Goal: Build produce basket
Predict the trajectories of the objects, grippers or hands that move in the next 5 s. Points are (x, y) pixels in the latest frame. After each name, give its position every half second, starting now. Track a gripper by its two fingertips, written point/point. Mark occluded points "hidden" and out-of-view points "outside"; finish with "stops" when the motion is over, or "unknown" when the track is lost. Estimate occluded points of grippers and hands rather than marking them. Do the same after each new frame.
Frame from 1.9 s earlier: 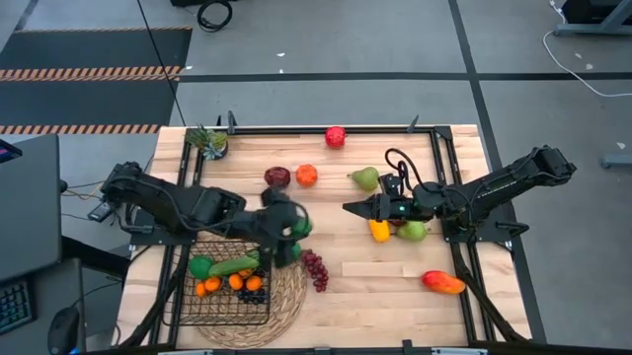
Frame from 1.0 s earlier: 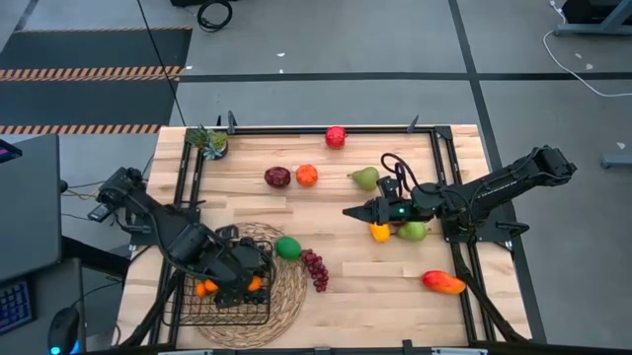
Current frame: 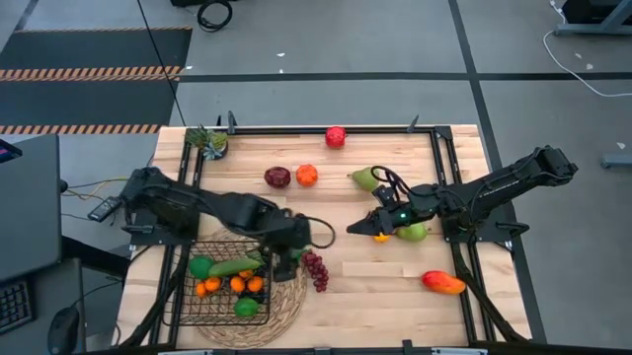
red grape bunch: (316, 270) (316, 270) (316, 270) (320, 269) (326, 271) (333, 265) (339, 255) hidden hidden hidden hidden
robot's left gripper: (297, 245)/(298, 268) (309, 250)/(309, 271) (310, 252)/(306, 272) (310, 245)/(308, 262) (318, 250)/(317, 259) (330, 254)/(330, 255) (335, 248)/(335, 248) (309, 249)/(309, 249) (291, 265)/(291, 265) (282, 282)/(282, 282) (236, 273)/(236, 273)
robot's right gripper: (346, 229)/(346, 228) (379, 244)/(387, 242) (390, 251)/(400, 245) (385, 256)/(395, 251) (382, 263)/(392, 257) (382, 262)/(392, 256) (382, 262)/(391, 256) (383, 260)/(392, 253) (381, 256)/(391, 249) (386, 265)/(394, 256) (388, 269)/(396, 261)

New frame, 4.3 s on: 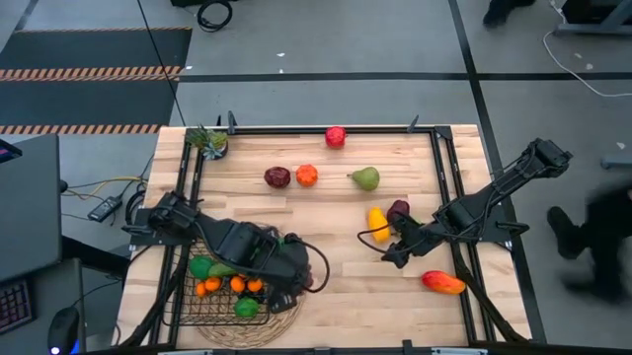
robot's left gripper: (286, 275)/(286, 275) (260, 278)/(260, 278) (223, 283)/(223, 284) (217, 273)/(221, 288) (265, 256)/(275, 272) (310, 204)/(320, 211) (319, 199)/(328, 207) (319, 197)/(328, 204) (319, 202)/(327, 209) stops
robot's right gripper: (382, 258)/(391, 251) (390, 270)/(397, 261) (385, 269)/(395, 264) (382, 268)/(392, 265) (375, 256)/(384, 249) (369, 239)/(375, 230) (365, 208)/(372, 199) (357, 180)/(364, 169) (349, 175)/(354, 162) (358, 186)/(361, 174) (364, 186)/(366, 178)

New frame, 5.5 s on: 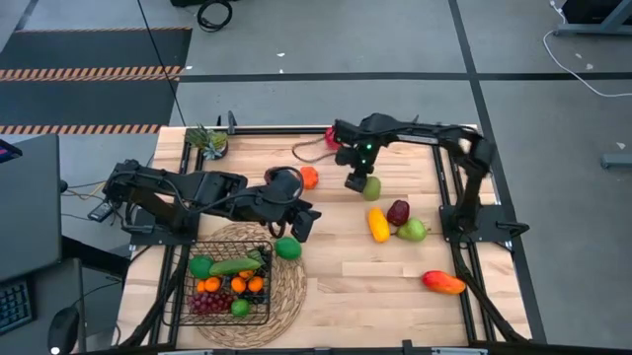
olive green pear: (369, 186) (346, 200) (340, 218) (338, 226) (337, 227) (325, 237) (297, 259) (268, 281) (251, 295) (252, 298) (253, 301)
robot's left gripper: (312, 206)/(321, 214) (307, 201)/(315, 210) (316, 198)/(323, 211) (314, 202)/(321, 215) (317, 210)/(318, 212) (311, 212)/(311, 213) (286, 238)/(286, 239) (244, 262)/(244, 263) (238, 255)/(243, 268) (280, 227)/(287, 239) (305, 223)/(312, 234)
robot's right gripper: (354, 190)/(357, 184) (332, 195)/(333, 188) (328, 222)/(327, 213) (324, 221)/(323, 212) (322, 222)/(322, 213) (324, 222)/(325, 211) (335, 224)/(337, 211) (335, 224)/(336, 210) (340, 220)/(343, 206) (362, 221)/(366, 206) (395, 232)/(400, 218)

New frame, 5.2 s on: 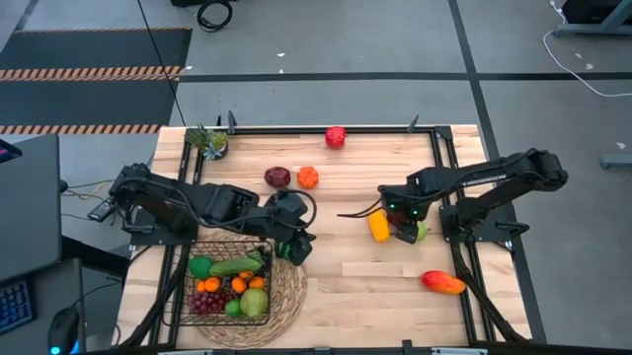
light green pear: (412, 231) (413, 240) (414, 246) (420, 242) (423, 244) (390, 247) (368, 250) (362, 252) stops
robot's left gripper: (308, 226)/(316, 237) (319, 225)/(326, 236) (320, 226)/(328, 235) (320, 231)/(327, 241) (319, 234)/(326, 244) (322, 231)/(328, 241) (335, 227)/(339, 240) (337, 228)/(338, 244) (341, 230)/(341, 245) (344, 230)/(345, 245) (344, 236)/(344, 242)
robot's right gripper: (405, 234)/(410, 220) (407, 242)/(409, 227) (401, 252)/(401, 237) (406, 252)/(405, 237) (406, 251)/(406, 245) (376, 251)/(376, 246) (348, 246)/(346, 240) (344, 246)/(342, 240) stops

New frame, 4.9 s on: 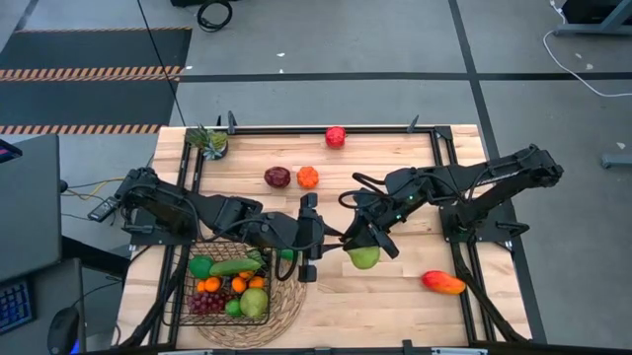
light green pear: (363, 254) (365, 257) (357, 251) (320, 261) (281, 272) (250, 274) (226, 285) (220, 296) stops
robot's left gripper: (344, 234)/(344, 243) (346, 243)/(346, 245) (340, 240)/(340, 241) (306, 251)/(306, 252) (270, 264)/(269, 265) (240, 268)/(240, 269) (235, 263)/(237, 274) (278, 240)/(285, 255) (306, 216)/(313, 232) stops
robot's right gripper: (344, 249)/(341, 243) (344, 250)/(342, 244) (342, 247)/(338, 236) (341, 243)/(337, 229) (341, 241)/(338, 228) (342, 242)/(340, 228) (343, 236)/(343, 222) (371, 225)/(378, 210) (373, 237)/(386, 225) (373, 232)/(388, 220) (367, 238)/(381, 227)

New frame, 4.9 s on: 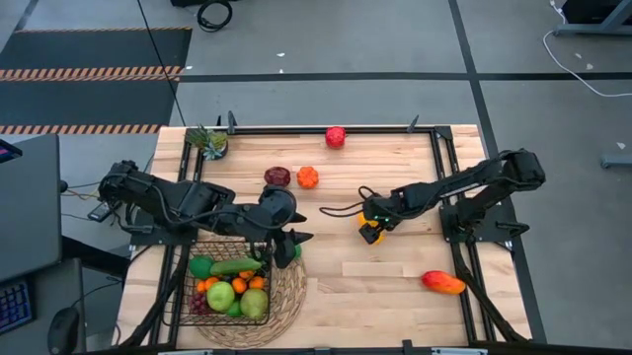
yellow mango: (370, 227) (356, 222) (341, 217) (331, 211) (331, 213) (332, 214) (328, 215) (309, 224) (268, 250) (255, 265) (259, 271)
robot's left gripper: (306, 219)/(313, 235) (307, 219)/(313, 235) (307, 219)/(313, 235) (312, 217)/(315, 237) (316, 205)/(325, 228) (330, 200)/(343, 218) (331, 199)/(340, 212) (312, 212)/(321, 224) (267, 252)/(275, 266) (245, 257)/(259, 275) (260, 264)/(275, 282)
robot's right gripper: (365, 235)/(380, 225) (363, 236)/(374, 226) (356, 241)/(362, 232) (335, 219)/(332, 215) (336, 227)/(332, 218) (335, 224)/(331, 213) (335, 225)/(331, 213) (340, 238)/(340, 223) (345, 237)/(347, 224) (344, 236)/(346, 224) (358, 228)/(365, 217)

